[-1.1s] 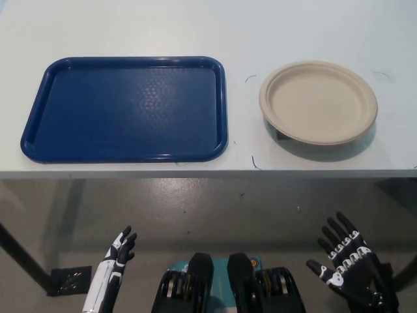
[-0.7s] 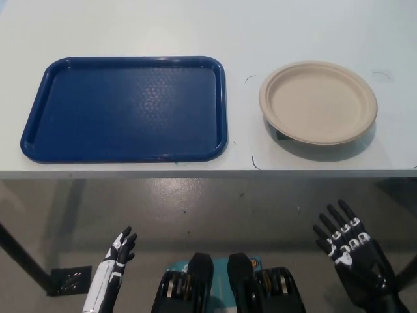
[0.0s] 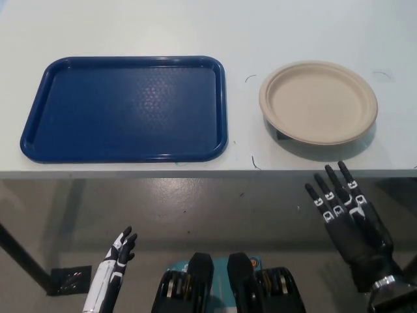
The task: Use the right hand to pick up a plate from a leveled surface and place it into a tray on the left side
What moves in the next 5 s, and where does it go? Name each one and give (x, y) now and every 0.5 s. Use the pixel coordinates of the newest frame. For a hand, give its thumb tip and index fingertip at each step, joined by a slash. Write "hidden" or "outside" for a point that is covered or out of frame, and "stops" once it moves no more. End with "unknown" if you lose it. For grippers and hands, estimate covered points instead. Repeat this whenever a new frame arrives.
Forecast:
beige paper plate: (319, 102) (319, 102) (319, 102) (319, 102) (318, 101) (315, 95) (312, 89) (310, 88) stops
left hand: (132, 243)/(130, 227) (133, 238)/(131, 222) (133, 237)/(132, 221) (134, 233)/(132, 218) (134, 233)/(132, 217) (134, 231)/(132, 215) (134, 229)/(132, 214) (134, 228)/(132, 213) (134, 226)/(133, 211) stops
right hand: (338, 188)/(340, 162) (339, 168)/(335, 155) (340, 170)/(334, 161) (344, 156)/(338, 149) (344, 148)/(338, 140) (339, 140)/(333, 133) (334, 133)/(328, 127) (325, 134)/(321, 129) (318, 132)/(315, 131) (318, 118)/(315, 125) (318, 106)/(316, 117)

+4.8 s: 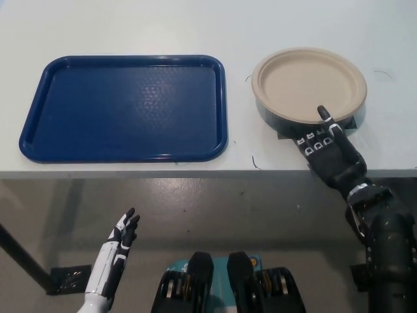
beige paper plate: (309, 85) (309, 83) (309, 83) (331, 90) (346, 85) (289, 65) (186, 48) (137, 65) (109, 94) (119, 100) (119, 100)
left hand: (135, 224)/(134, 209) (134, 222)/(132, 207) (134, 221)/(132, 206) (134, 219)/(132, 204) (134, 217)/(133, 201) (137, 217)/(136, 202) (140, 219)/(139, 203) (152, 217)/(153, 201) (162, 215)/(164, 199) (166, 216)/(168, 200) (166, 220)/(168, 203)
right hand: (321, 107)/(317, 118) (314, 105)/(315, 114) (315, 106)/(316, 114) (336, 141)/(333, 143) (343, 142)/(341, 143) (304, 117)/(311, 115) (238, 79)/(248, 76) (183, 85)/(195, 78) (143, 96)/(160, 85) (124, 81)/(155, 68) (158, 69)/(184, 47)

